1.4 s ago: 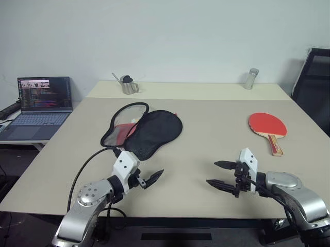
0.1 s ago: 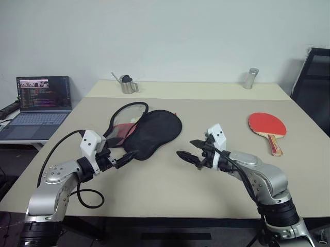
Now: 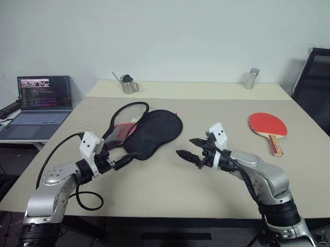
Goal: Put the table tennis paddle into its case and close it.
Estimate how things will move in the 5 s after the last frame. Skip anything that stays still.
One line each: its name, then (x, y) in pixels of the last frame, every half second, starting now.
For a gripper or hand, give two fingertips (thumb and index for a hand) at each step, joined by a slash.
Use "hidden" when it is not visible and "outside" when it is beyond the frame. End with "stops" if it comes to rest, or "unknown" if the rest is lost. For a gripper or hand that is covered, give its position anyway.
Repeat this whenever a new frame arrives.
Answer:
red and black paddle case: (142, 130) (142, 130) (142, 130) (142, 130) (154, 131) (175, 130) (183, 130) (181, 131) stops
white plush zipper charm: (136, 122) (136, 122) (136, 122) (136, 122) (143, 122) (156, 122) (160, 123) stops
left gripper: (121, 140)/(137, 153) (122, 143)/(139, 151) (123, 146)/(140, 149) (133, 146)/(145, 145) (157, 146)/(163, 146) (185, 146)/(189, 147) (191, 146)/(199, 149) (168, 148)/(180, 155) (141, 129)/(152, 141) (140, 116)/(148, 130) (141, 116)/(149, 130)
right gripper: (189, 140)/(175, 151) (192, 137)/(180, 151) (194, 134)/(184, 152) (196, 133)/(186, 152) (199, 132)/(189, 150) (204, 132)/(193, 150) (208, 134)/(197, 152) (209, 131)/(197, 144) (207, 130)/(193, 141) (205, 138)/(192, 146) (202, 140)/(193, 146)

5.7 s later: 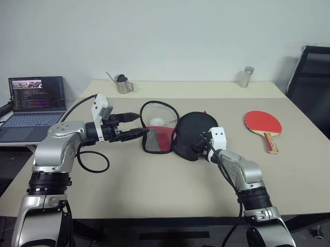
red and black paddle case: (180, 131) (183, 132) (187, 134) (191, 135) (193, 136) stops
red table tennis paddle: (268, 129) (268, 129) (268, 129) (268, 129) (268, 129) (268, 129) (267, 129) (264, 128) (260, 129) (261, 142) (260, 155)
white plush zipper charm: (159, 123) (160, 123) (161, 123) (164, 123) stops
left gripper: (141, 116)/(150, 130) (145, 119)/(154, 134) (152, 124)/(159, 138) (154, 125)/(161, 139) (154, 125)/(162, 140) (157, 123)/(165, 138) (161, 119)/(169, 135) (165, 117)/(172, 133) (168, 117)/(175, 132) (169, 119)/(175, 135) (173, 125)/(177, 143)
right gripper: (198, 143)/(192, 147) (201, 144)/(197, 146) (214, 144)/(211, 146) (222, 144)/(220, 146) (229, 141)/(222, 147) (252, 130)/(241, 139) (271, 126)/(259, 133) (268, 134)/(258, 138) (268, 143)/(260, 146) (274, 158)/(265, 162) (278, 173)/(265, 177)

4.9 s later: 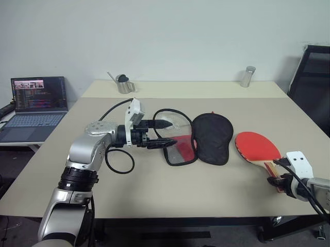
red table tennis paddle: (260, 155) (259, 154) (257, 152) (265, 137) (219, 123) (210, 128) (210, 130) (211, 130) stops
left gripper: (173, 124)/(177, 142) (174, 128)/(177, 148) (172, 130)/(175, 149) (166, 135)/(169, 154) (161, 136)/(164, 155) (161, 136)/(165, 155) (161, 136)/(165, 155) (161, 136)/(165, 155) (161, 136)/(166, 155) (161, 135)/(166, 155) (154, 132)/(161, 148)
right gripper: (279, 174)/(267, 179) (273, 166)/(258, 170) (270, 165)/(260, 168) (276, 149)/(267, 151) (230, 135)/(222, 137) (221, 138)/(212, 142) (220, 141)/(211, 144) (220, 141)/(211, 144) (220, 141)/(211, 144) (221, 142)/(210, 145) (226, 131)/(212, 139)

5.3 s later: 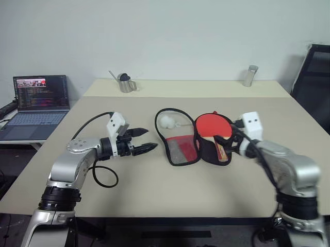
red and black paddle case: (193, 137) (193, 137) (199, 135) (214, 133) (217, 136) (217, 137) (214, 137) (211, 136) (207, 136) (195, 141) (181, 155)
red table tennis paddle: (213, 132) (213, 132) (215, 132) (217, 132) (217, 132) (217, 132) (214, 131) (211, 131) (207, 131) (195, 136) (180, 149)
white plush zipper charm: (166, 122) (166, 122) (169, 121) hidden hidden (172, 120) (169, 120) (166, 121) (162, 121) (159, 121) (161, 124)
left gripper: (149, 131)/(158, 144) (144, 132)/(155, 141) (161, 128)/(172, 137) (195, 120)/(206, 131) (194, 117)/(203, 130) (172, 114)/(180, 128) (169, 113)/(177, 127) (170, 113)/(178, 128) (164, 120)/(172, 135) (156, 144)/(159, 160) (155, 163)/(155, 182)
right gripper: (230, 125)/(213, 136) (227, 123)/(214, 139) (224, 125)/(213, 144) (246, 120)/(233, 138) (257, 125)/(242, 138) (246, 135)/(230, 139) (238, 138)/(222, 140) (230, 139)/(218, 141) (218, 140)/(213, 142) (204, 147)/(201, 148) (191, 160)/(187, 162)

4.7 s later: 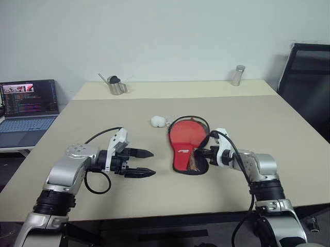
red and black paddle case: (189, 145) (176, 162) (180, 173) stops
red table tennis paddle: (188, 140) (175, 155) (179, 165) (182, 166) stops
white plush zipper charm: (158, 121) (163, 125) (160, 132) stops
left gripper: (154, 155)/(156, 172) (155, 168)/(155, 188) (156, 170)/(155, 191) (154, 169)/(153, 190) (153, 171)/(152, 192) (152, 168)/(153, 187) (147, 144)/(154, 159) (144, 122)/(157, 131) (156, 129)/(168, 135) (157, 135)/(166, 138) (158, 135)/(163, 136)
right gripper: (198, 150)/(195, 152) (186, 167)/(183, 169) (193, 178)/(190, 180) (194, 179)/(191, 181) (195, 181)/(189, 185) (213, 174)/(199, 182) (197, 155)/(186, 170) (184, 154)/(173, 170) (181, 153)/(169, 169) (181, 152)/(169, 167) (184, 148)/(170, 161)

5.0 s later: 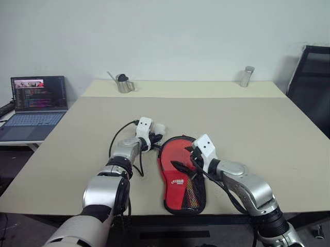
red and black paddle case: (182, 174) (181, 173) (181, 172) (182, 173) (182, 173) (182, 173) (183, 173) (183, 173) (188, 174) stops
red table tennis paddle: (182, 166) (182, 165) (182, 164) (182, 164) (183, 165) (183, 165) (183, 165) (183, 165) (189, 167) stops
white plush zipper charm: (159, 131) (152, 124) (152, 120) (159, 125) (167, 130) (178, 128) (182, 127) (187, 128) (208, 122) (218, 135) (207, 131)
left gripper: (158, 135)/(163, 136) (153, 129)/(157, 129) (152, 125)/(156, 127) (158, 130)/(161, 132) (163, 134)/(167, 137) (174, 133)/(177, 135) (179, 132)/(180, 134) (185, 133)/(185, 135) (205, 130)/(204, 133) (214, 141)/(212, 144) (196, 129)/(195, 139)
right gripper: (184, 148)/(170, 161) (181, 148)/(168, 162) (180, 149)/(168, 164) (180, 153)/(167, 168) (179, 157)/(167, 173) (180, 161)/(167, 175) (181, 166)/(168, 180) (179, 171)/(165, 185) (180, 174)/(167, 187) stops
human hand: outside outside outside outside outside outside outside outside (1, 89)/(18, 83) (2, 117)/(30, 113) outside

